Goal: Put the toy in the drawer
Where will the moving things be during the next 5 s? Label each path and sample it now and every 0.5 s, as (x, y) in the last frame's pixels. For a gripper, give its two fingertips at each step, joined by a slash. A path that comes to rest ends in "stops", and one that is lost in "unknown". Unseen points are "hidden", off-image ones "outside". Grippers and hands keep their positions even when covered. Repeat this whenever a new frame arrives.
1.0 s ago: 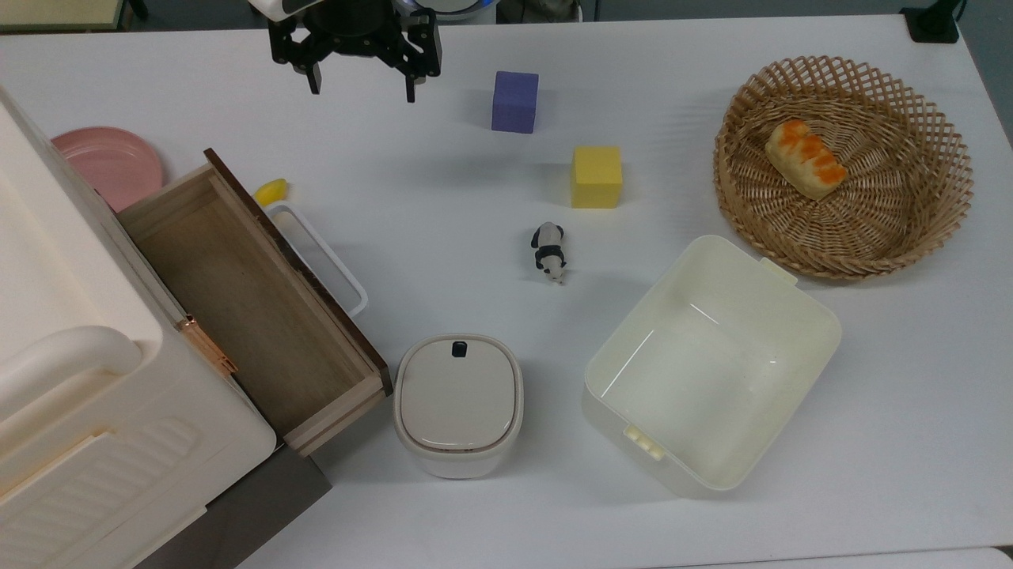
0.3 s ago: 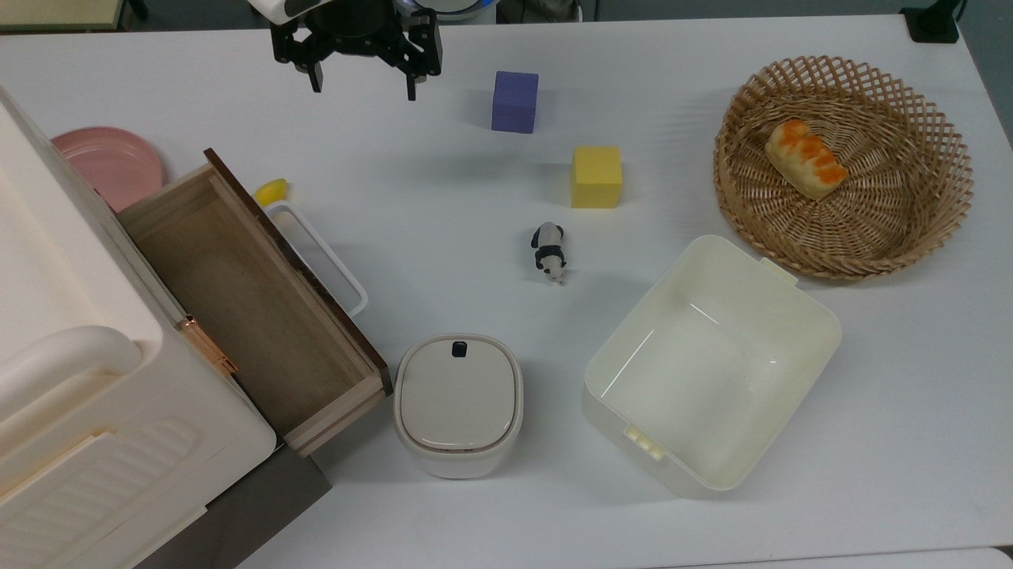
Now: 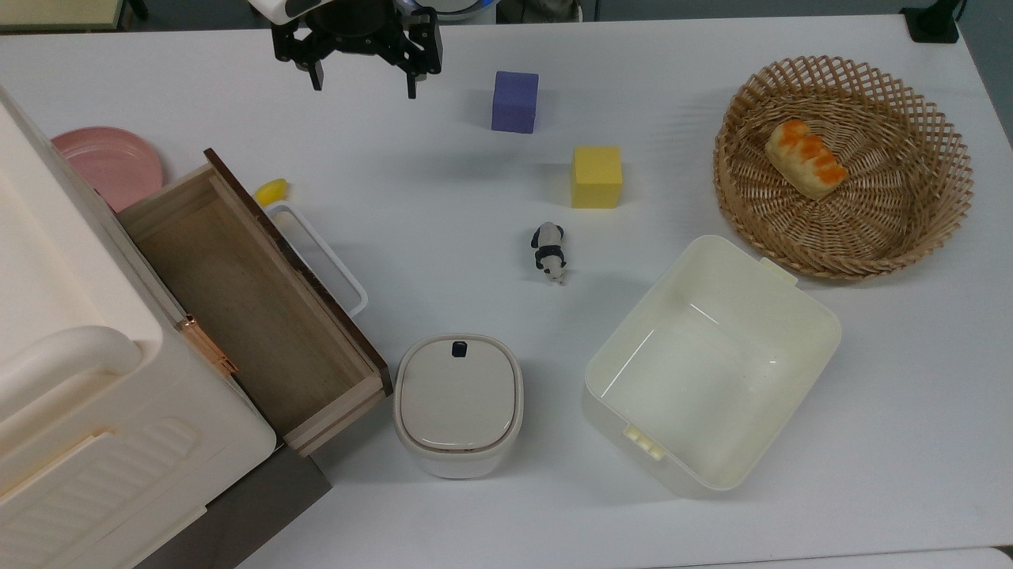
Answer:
panda toy: (549, 251) (549, 251) (549, 251) (549, 251) (549, 251) (549, 251) (547, 252) (542, 226) (536, 173) (408, 164) (230, 169)
gripper: (322, 87)/(408, 93) (351, 97)/(435, 100) (483, 102)/(562, 91) (509, 118)/(586, 105) (504, 204)/(575, 193) (506, 245)/(570, 234) (525, 260)/(563, 252) (532, 260)/(560, 254) (520, 183)/(553, 177) (389, 167)/(427, 165) (205, 159)/(243, 162)

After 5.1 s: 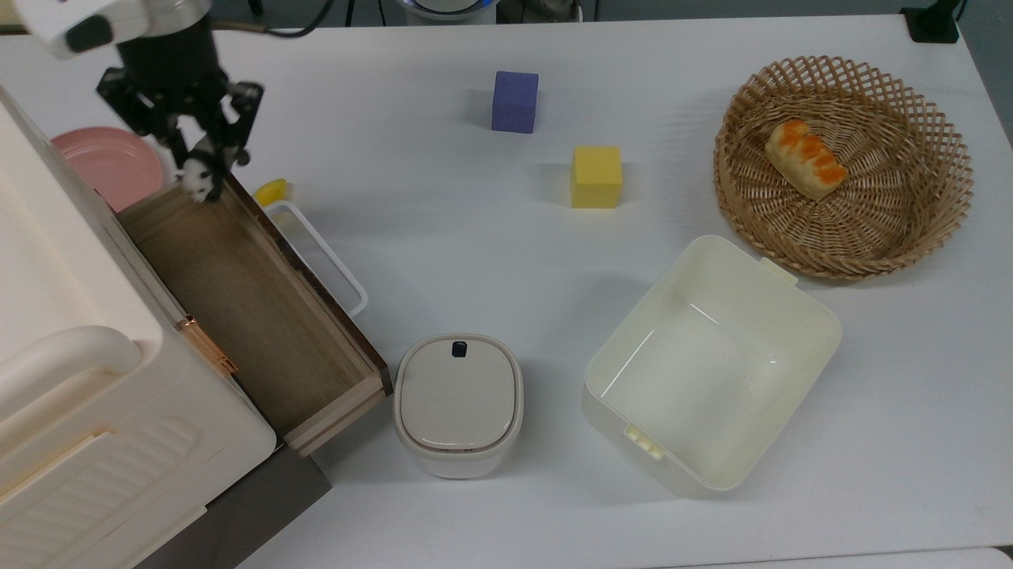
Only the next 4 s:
panda toy: (209, 169) (198, 233) (205, 255) (216, 265) stops
gripper: (192, 165)/(230, 168) (179, 234)/(215, 238) (191, 253)/(226, 258) (187, 260)/(232, 267) (166, 253)/(232, 265) (228, 188)/(307, 196) (377, 114)/(464, 109) (372, 91)/(457, 85) (354, 85)/(440, 81)

